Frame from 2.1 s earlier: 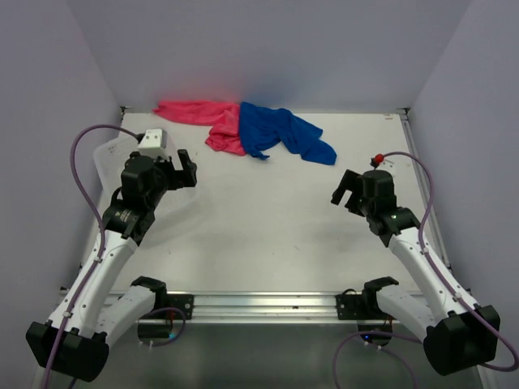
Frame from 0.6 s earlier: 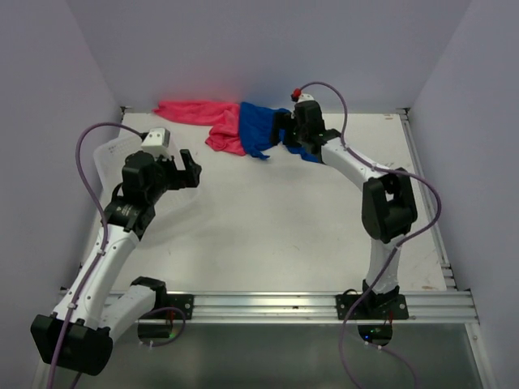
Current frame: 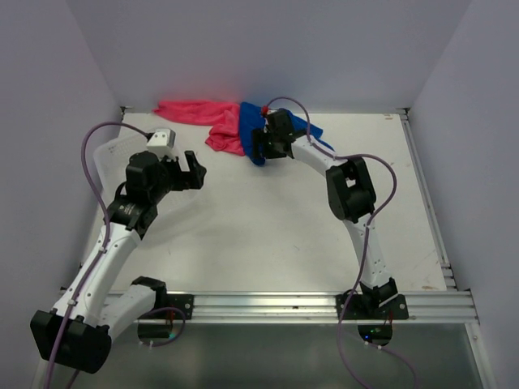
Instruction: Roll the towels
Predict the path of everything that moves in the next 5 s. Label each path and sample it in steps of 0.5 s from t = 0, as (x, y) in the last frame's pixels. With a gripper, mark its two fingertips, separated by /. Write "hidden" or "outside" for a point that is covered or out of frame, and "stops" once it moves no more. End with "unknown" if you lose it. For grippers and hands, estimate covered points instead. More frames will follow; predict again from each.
blue towel: (280, 133) (279, 132) (283, 145) (289, 175) (292, 181) (292, 181) (292, 181) (292, 181) (292, 181) (292, 181) (288, 181)
robot's left gripper: (177, 168)/(205, 169) (178, 169)/(206, 170) (176, 167)/(204, 168) (175, 167)/(203, 168) (193, 173)/(219, 177) (247, 223)/(269, 229) (247, 235)/(268, 232) (247, 230)/(265, 223) (251, 230)/(264, 224) (255, 230)/(258, 229) (249, 226)/(249, 226)
robot's right gripper: (253, 158)/(269, 156) (258, 155)/(258, 155) (273, 121)/(273, 121) (267, 210)/(280, 207) (316, 181)/(327, 184) (325, 184)/(334, 188) (326, 189)/(334, 193) stops

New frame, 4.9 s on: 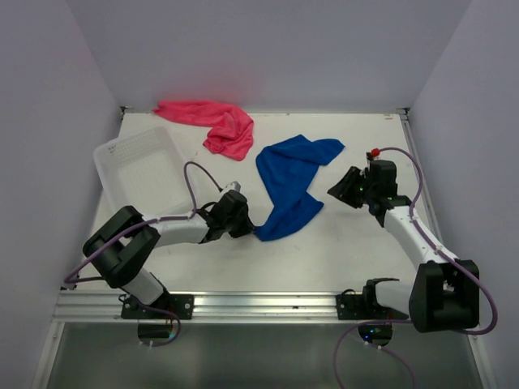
blue towel: (292, 181) (276, 180) (264, 186) (252, 193) (245, 196) (241, 199) (241, 199) (241, 199) (240, 200) (242, 209) (243, 212)
robot's left gripper: (255, 229)/(255, 229) (225, 193)/(225, 193) (205, 193)/(205, 193) (194, 194)/(194, 194) (186, 192)/(186, 192) (182, 192)/(182, 192) (182, 193)/(182, 193) (181, 192)/(181, 192) (175, 190)/(175, 190) (176, 187)/(176, 187) (186, 190)/(186, 190)
robot's right gripper: (329, 191)/(335, 195) (331, 190)/(338, 195) (319, 188)/(330, 197) (315, 196)/(325, 202) (320, 198)/(320, 198) (315, 186)/(324, 192) (309, 202)/(314, 205) (311, 194)/(311, 194) (335, 187)/(335, 187) (358, 179)/(356, 189) (352, 173)/(357, 186)

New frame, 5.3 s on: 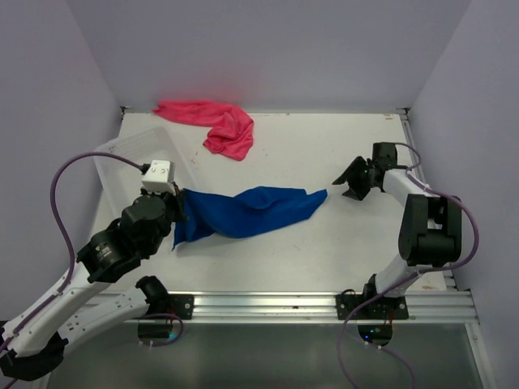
blue towel: (243, 212) (243, 213) (242, 213) (242, 214) (241, 214) (241, 214) (249, 209) (263, 202) (274, 205) (286, 209) (295, 205)
robot's left gripper: (185, 190)/(185, 190) (183, 190)/(183, 190) (183, 192)/(183, 192) (183, 193)/(183, 193) (183, 194)/(183, 194) (183, 194)/(183, 194) (185, 194)/(185, 194) (191, 184)/(191, 184) (190, 159)/(190, 159) (184, 157)/(184, 157) (212, 161)/(212, 161)
robot's right gripper: (334, 183)/(343, 193) (325, 182)/(334, 188) (317, 189)/(324, 192) (320, 188)/(331, 193) (321, 191)/(330, 195) (322, 194)/(325, 196) (328, 191)/(328, 191) (369, 159)/(369, 159) (392, 150)/(392, 150) (416, 163)/(416, 163) (399, 172)/(399, 172)

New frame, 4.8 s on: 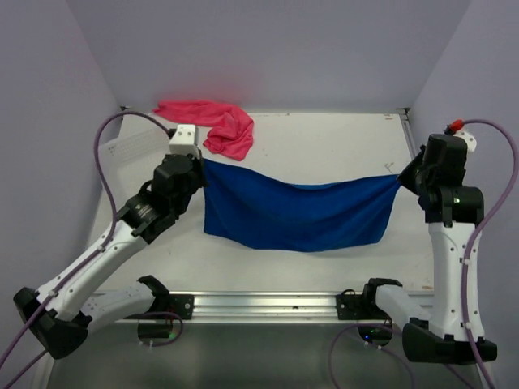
blue towel: (294, 211) (297, 193) (295, 194) (293, 197) (293, 201) (293, 204) stops
robot's left gripper: (202, 160)/(202, 160) (216, 142)/(216, 142) (222, 143)/(222, 143) (220, 149)/(220, 149) (219, 157)/(219, 157) (213, 166)/(213, 166) (212, 174)/(212, 174) (211, 179)/(211, 179) (212, 183)/(212, 183) (214, 188)/(214, 188) (208, 184)/(214, 185)
robot's right gripper: (407, 173)/(407, 173) (398, 164)/(398, 164) (389, 170)/(389, 170) (386, 180)/(386, 180) (386, 192)/(386, 192) (388, 202)/(388, 202) (385, 213)/(386, 213) (384, 218)/(384, 218) (381, 222)/(383, 223) (375, 221)/(385, 228) (374, 219)/(387, 229)

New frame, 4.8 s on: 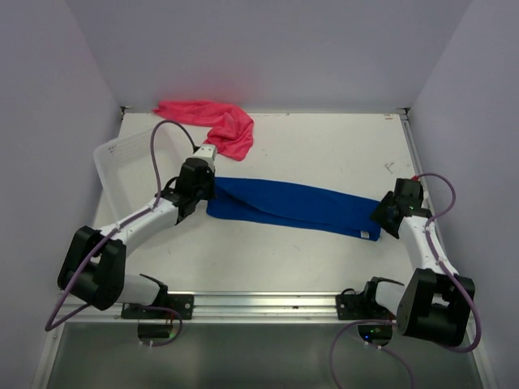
robot's left gripper: (212, 186)/(213, 186) (208, 186)/(212, 186) (225, 181)/(227, 181) (228, 180)/(232, 181) (213, 177)/(223, 180) stops
robot's right gripper: (374, 220)/(387, 229) (374, 217)/(387, 227) (365, 207)/(371, 212) (315, 206)/(321, 206) (283, 205)/(287, 202) (287, 212)/(291, 208) (287, 218)/(291, 213) stops

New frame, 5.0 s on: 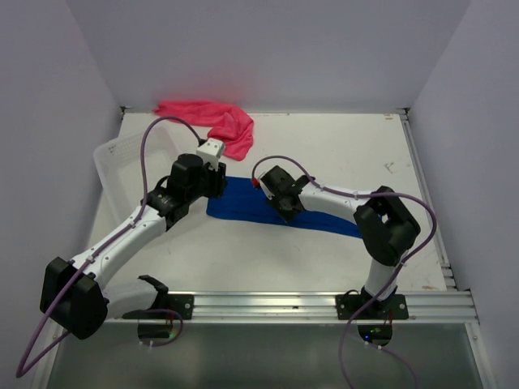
blue towel: (293, 206) (293, 206) (293, 206) (293, 206) (293, 206) (293, 206) (294, 206) (296, 206) (298, 206) (313, 205) (318, 203)
robot's right gripper: (287, 217)/(290, 214) (288, 218)/(290, 217) (287, 216)/(289, 215) (287, 218)/(288, 218) (283, 221)/(291, 214) (345, 201)/(357, 204) (376, 217)/(387, 225) (374, 224)/(383, 229) (376, 223)/(377, 223) (401, 199)/(401, 199) (384, 169)/(384, 169)

